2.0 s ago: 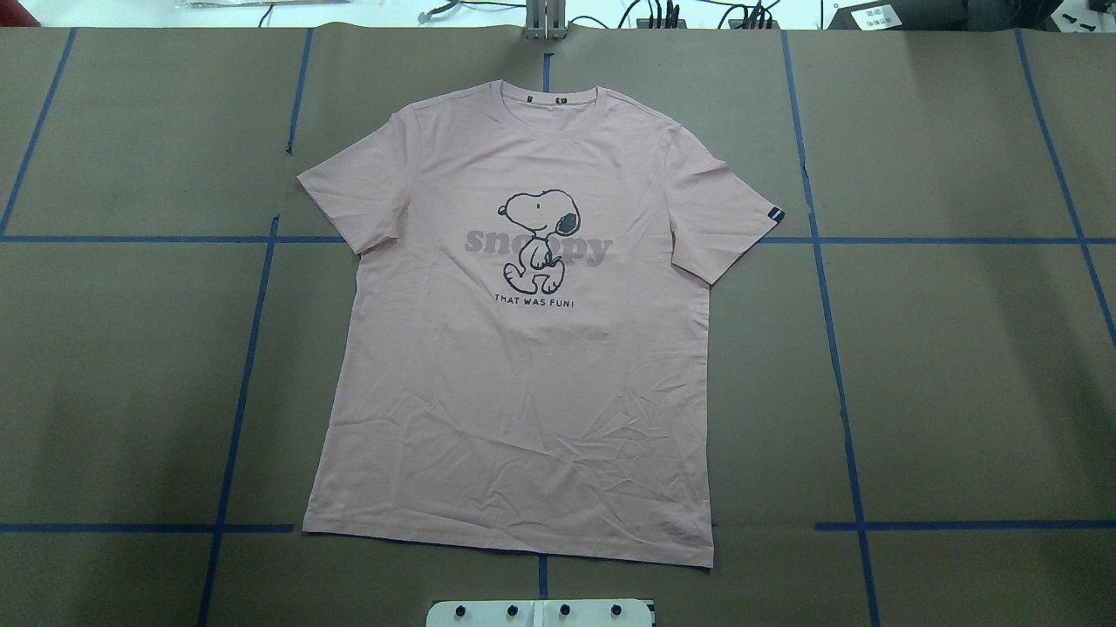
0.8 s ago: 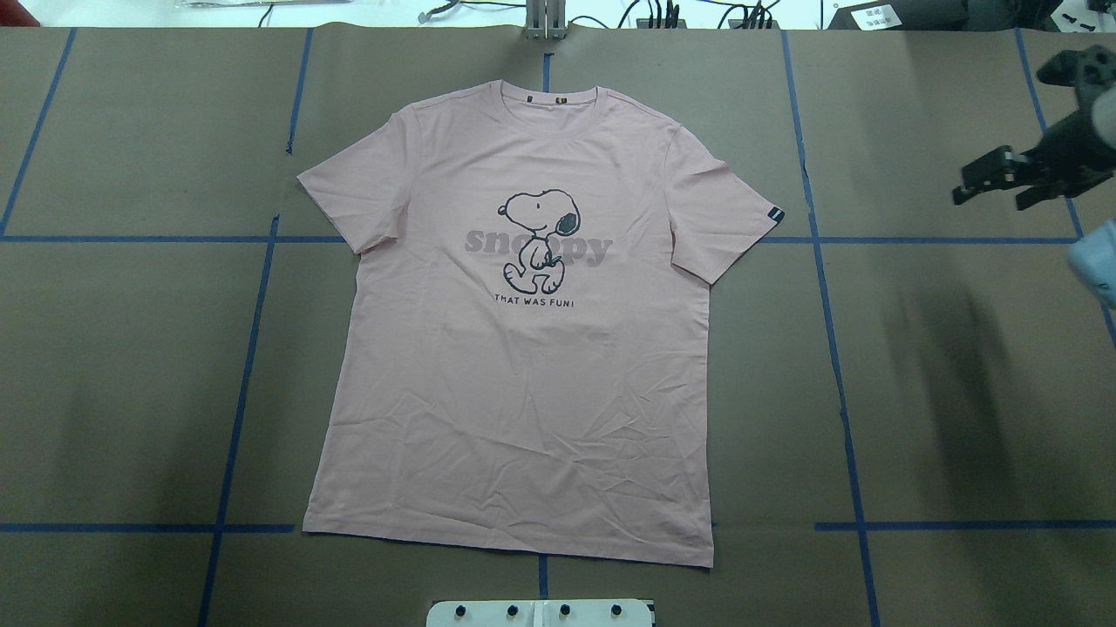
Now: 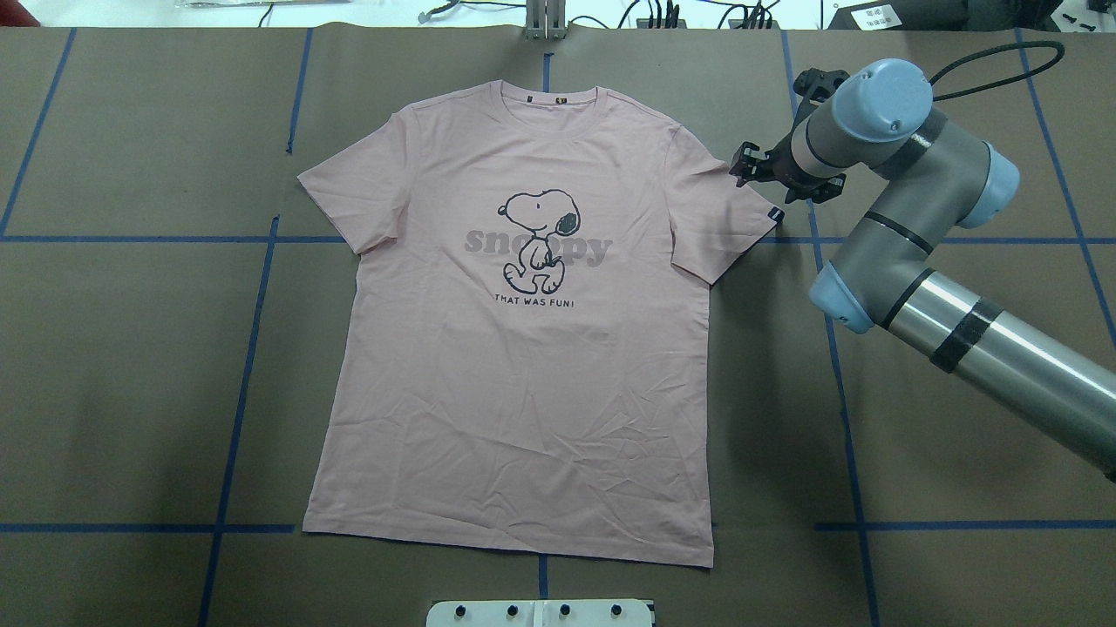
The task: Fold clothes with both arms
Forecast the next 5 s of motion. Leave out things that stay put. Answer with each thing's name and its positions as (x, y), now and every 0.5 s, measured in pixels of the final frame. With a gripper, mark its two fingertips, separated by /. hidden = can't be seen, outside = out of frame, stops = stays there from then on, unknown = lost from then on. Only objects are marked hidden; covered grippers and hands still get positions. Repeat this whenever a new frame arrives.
robot's left gripper: outside outside outside outside outside outside outside outside outside outside/(13, 149) (199, 159)/(253, 161)
robot's right gripper: (743, 183)/(787, 198) (737, 181)/(781, 196) (747, 188)/(790, 203) (761, 202)/(801, 216) (766, 207)/(794, 217) (769, 211)/(770, 212) (721, 197)/(723, 197) (661, 167)/(662, 167) (644, 165)/(659, 171) (640, 149)/(693, 170) (711, 166)/(771, 191)

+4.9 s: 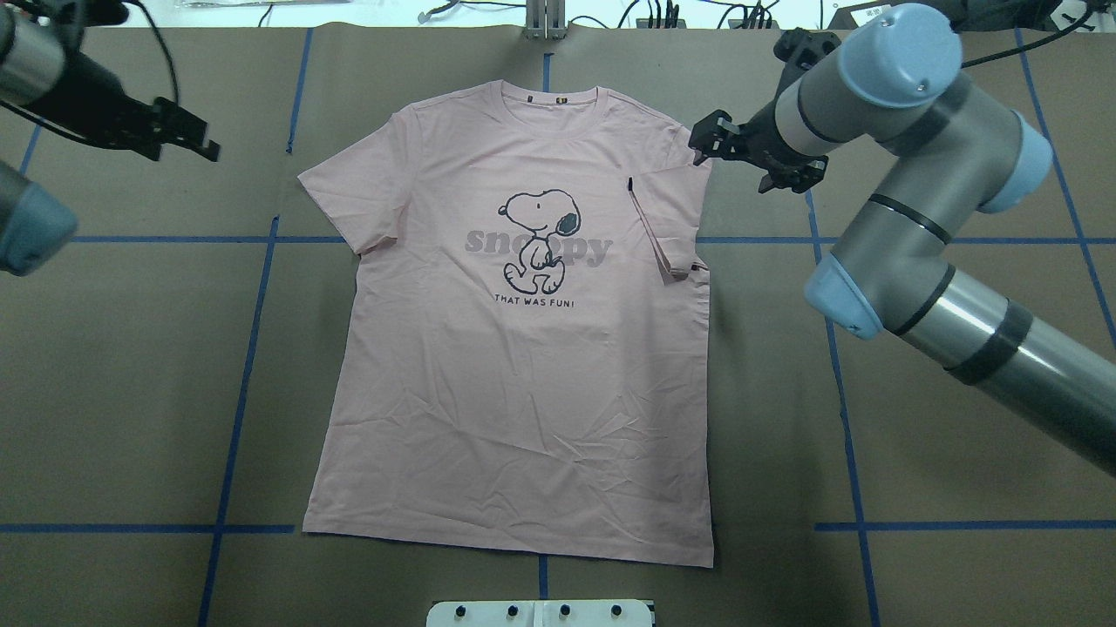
robot's left gripper: (162, 156)/(216, 157) (262, 160)/(310, 163) (281, 174)/(319, 178) (286, 185)/(320, 188) (292, 184)/(323, 187) (297, 185)/(319, 187) (334, 164)/(335, 164) (403, 158)/(403, 158) (429, 153)/(430, 153) (422, 166)/(459, 161) (365, 228)/(420, 217)
robot's right gripper: (699, 161)/(758, 186) (745, 185)/(806, 212) (757, 191)/(818, 218) (756, 191)/(818, 218) (758, 191)/(819, 218) (759, 192)/(820, 218) (759, 190)/(820, 217) (760, 188)/(821, 215) (760, 189)/(821, 215) (754, 188)/(815, 217) (699, 246)/(757, 282)

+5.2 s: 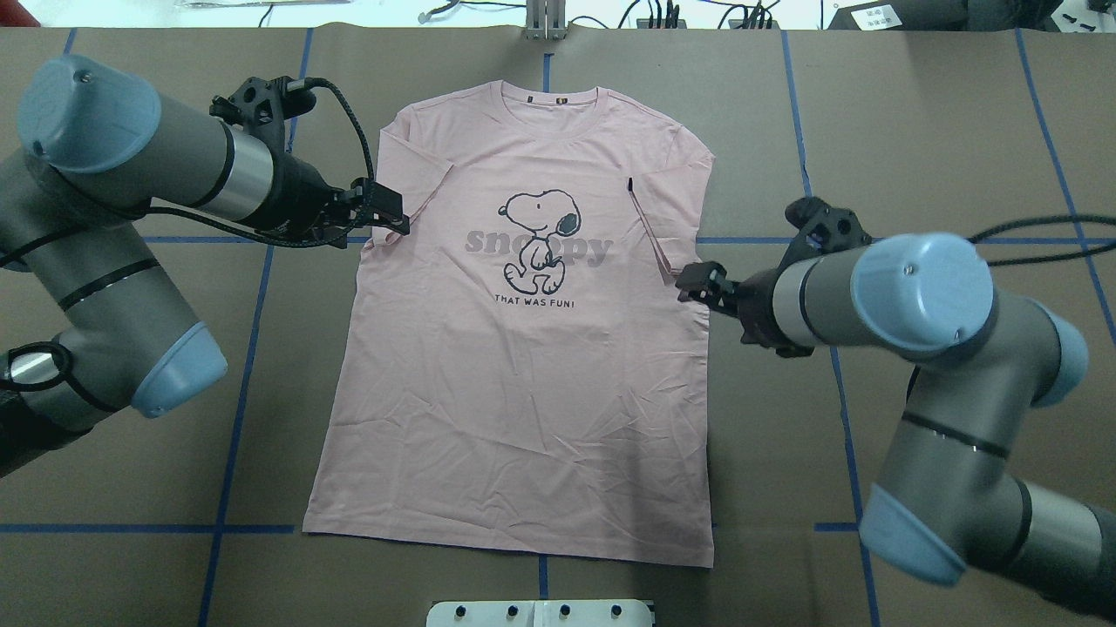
robot's left gripper: (350, 240)/(407, 227) (338, 247)/(397, 233) (337, 244)/(396, 231) (336, 244)/(396, 230) (335, 242)/(396, 228) (358, 271)/(419, 251) (343, 388)/(407, 366) (310, 492)/(373, 469) (296, 526)/(349, 505) (294, 527)/(338, 511) (319, 522)/(320, 522)
robot's right gripper: (685, 298)/(742, 336) (668, 451)/(725, 493) (677, 517)/(727, 558) (684, 538)/(728, 576) (698, 553)/(711, 564) (703, 557)/(703, 558) stops

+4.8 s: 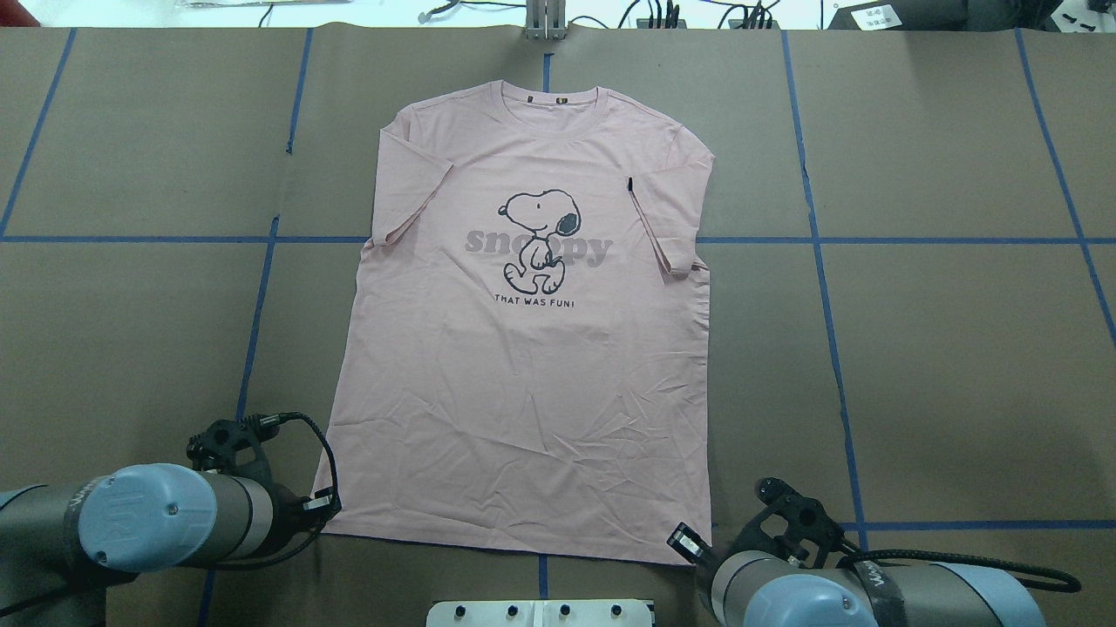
pink Snoopy T-shirt: (530, 327) (532, 333) (541, 356) (541, 353) (537, 294) (539, 262) (537, 239) (527, 235) stops
robot's left gripper: (307, 524)/(327, 517) (329, 528)/(330, 527) (371, 583)/(372, 582) (376, 543)/(377, 542) (372, 351)/(373, 350) (350, 233)/(351, 232) (340, 199)/(341, 199) (336, 179)/(337, 178) (352, 166)/(353, 166) stops
robot's right gripper: (703, 557)/(703, 558) (706, 554)/(707, 554) (742, 562)/(743, 563) (751, 507)/(752, 507) (706, 358)/(707, 359) (737, 213)/(738, 213) (733, 166)/(734, 166) (703, 149)/(704, 150) (691, 147)/(692, 148) stops

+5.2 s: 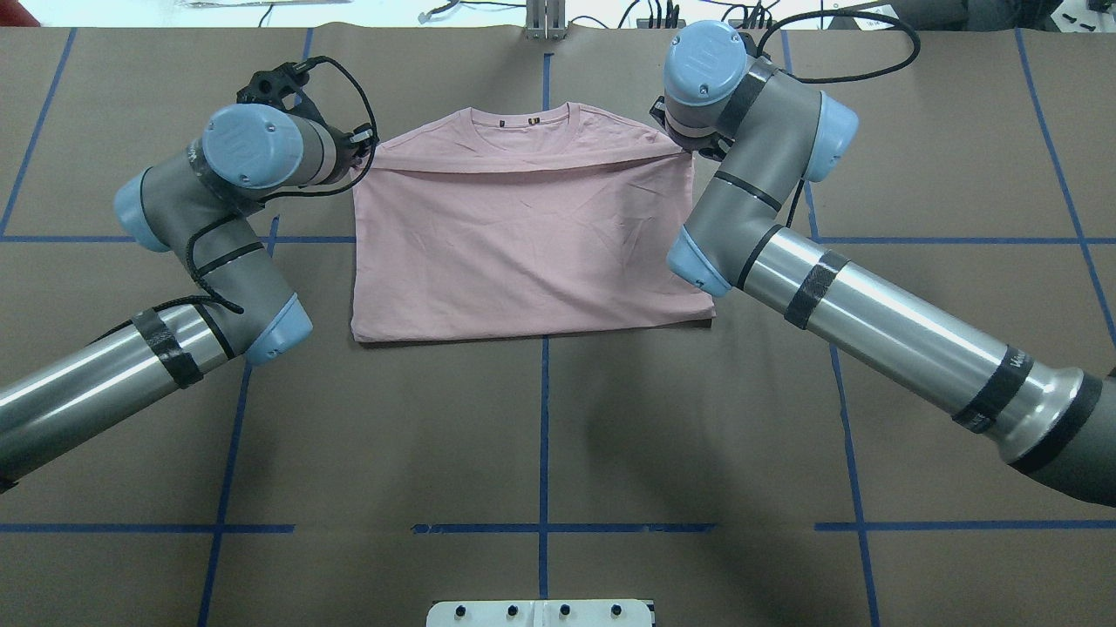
pink Snoopy T-shirt: (527, 230) (527, 230) (527, 230) (527, 230) (527, 230) (527, 230) (536, 238) (569, 280) (605, 373) (610, 388) (610, 388)
robot's left gripper: (356, 160)/(357, 159) (347, 159)/(362, 150) (334, 151)/(355, 136) (328, 155)/(351, 139) (331, 156)/(353, 139) (331, 156)/(353, 139) (334, 155)/(356, 138) (338, 150)/(360, 133) (369, 166)/(392, 146) (399, 249)/(437, 208) (384, 370)/(432, 331)
robot's right gripper: (691, 147)/(693, 148) (675, 131)/(693, 143) (670, 155)/(716, 189) (672, 262)/(722, 298) (681, 293)/(714, 319) (700, 304)/(706, 309) (715, 317)/(716, 318) (718, 402)/(718, 403) (720, 579)/(723, 581) (696, 518)/(752, 565) (710, 316)/(771, 364)

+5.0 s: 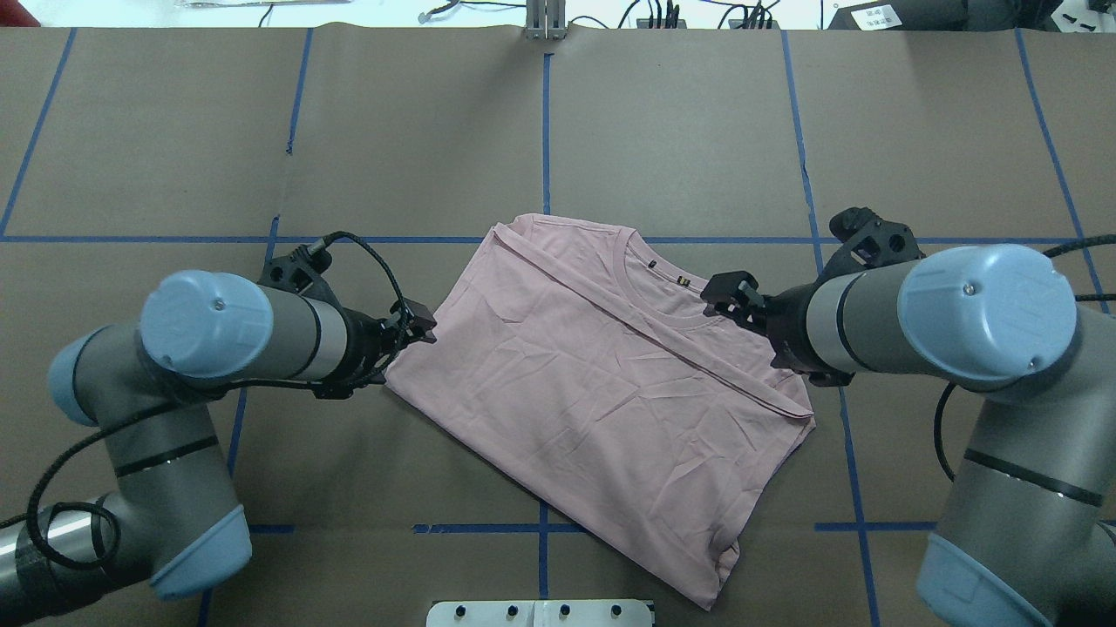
pink Snoopy T-shirt: (610, 388) (610, 388) (610, 388) (610, 388) (610, 388) (582, 363) (551, 335) (519, 284) (511, 275) stops
robot's left gripper: (385, 374)/(432, 337) (386, 392)/(428, 364) (382, 388)/(422, 363) (384, 388)/(417, 368) (391, 382)/(404, 374) (378, 321)/(379, 320) (405, 183)/(406, 182) (411, 115)/(412, 115) (373, 110)/(402, 101) (352, 108)/(387, 97) (352, 108)/(387, 97)
robot's right gripper: (710, 311)/(772, 358) (708, 282)/(770, 325) (708, 285)/(770, 327) (708, 286)/(769, 329) (707, 287)/(769, 329) (706, 287)/(768, 330) (681, 288)/(742, 330) (674, 287)/(734, 329) (651, 298)/(711, 338) (599, 346)/(654, 386) (582, 381)/(629, 417)

